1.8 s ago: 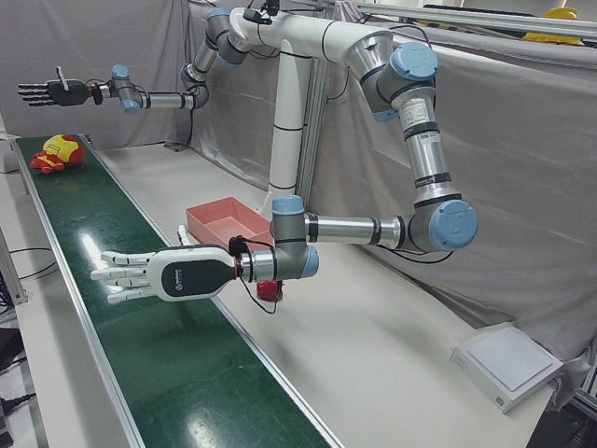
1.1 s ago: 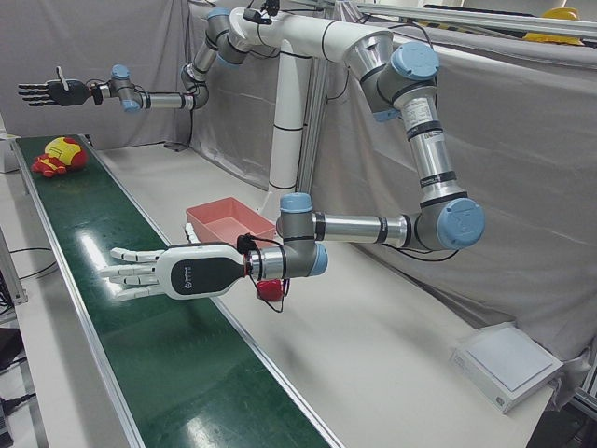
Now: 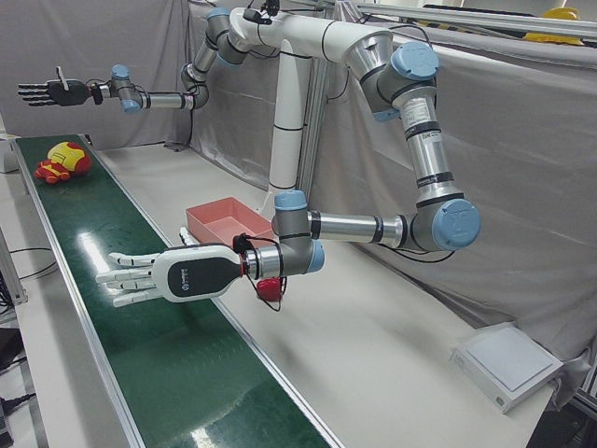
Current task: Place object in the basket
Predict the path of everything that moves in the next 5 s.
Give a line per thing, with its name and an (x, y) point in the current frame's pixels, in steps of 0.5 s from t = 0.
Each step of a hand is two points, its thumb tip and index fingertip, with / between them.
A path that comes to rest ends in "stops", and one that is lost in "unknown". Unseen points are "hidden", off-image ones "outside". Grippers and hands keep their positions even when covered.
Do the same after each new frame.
red and yellow plush toy: (64, 161) (66, 164) (67, 167) (69, 170) (71, 172) (73, 175) (74, 178) (76, 181) (78, 184) (80, 188) (82, 191)
right robot hand: (183, 229)/(109, 257) (175, 230)/(99, 259) (166, 231)/(90, 261) (158, 232)/(80, 263) (156, 233)/(77, 265) stops

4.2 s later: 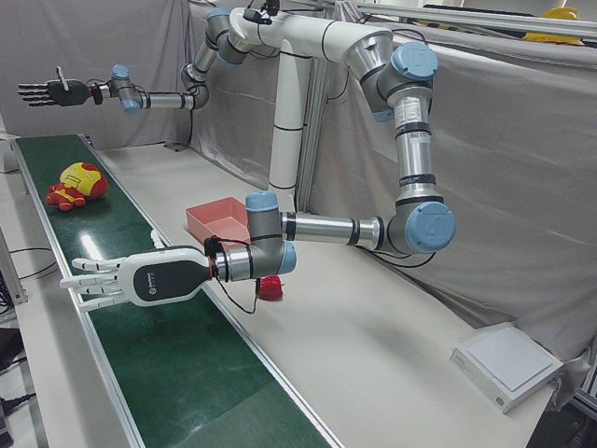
red and yellow plush toy: (78, 186) (80, 189) (82, 192) (84, 195) (87, 199) (89, 202) (91, 206) (93, 210) (96, 214) (98, 218) (101, 222)

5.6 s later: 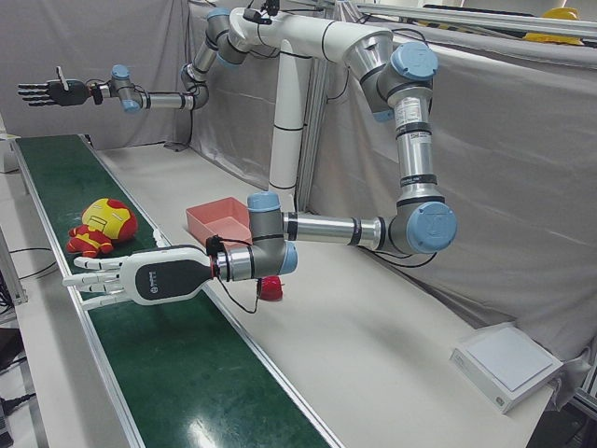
red and yellow plush toy: (104, 227) (106, 231) (109, 236) (112, 241) (114, 246) (117, 252) (120, 257) (123, 262) (126, 267) (132, 265) (145, 234)
right robot hand: (157, 231)/(75, 261) (157, 230)/(75, 260) (157, 229)/(75, 258) (155, 229)/(75, 254) (154, 229)/(74, 248) (152, 229)/(73, 243) (152, 232)/(75, 245) (154, 238)/(79, 251) (155, 243)/(85, 257) (153, 246)/(103, 256) (162, 217)/(114, 222)

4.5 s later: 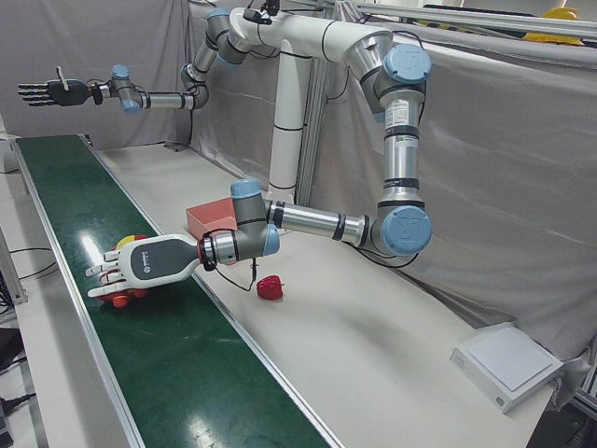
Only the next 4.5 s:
red and yellow plush toy: (131, 268) (144, 237) (163, 214) (186, 203) (196, 199) (206, 195) (216, 194) (230, 214) (228, 218) (224, 220)
right robot hand: (152, 248)/(102, 259) (161, 220)/(113, 224) (176, 201)/(134, 202) (196, 193)/(160, 195) (206, 189)/(172, 191) (216, 185)/(183, 187) (227, 180)/(194, 184) (245, 169)/(203, 181) (246, 164)/(205, 174) (245, 160)/(205, 166)

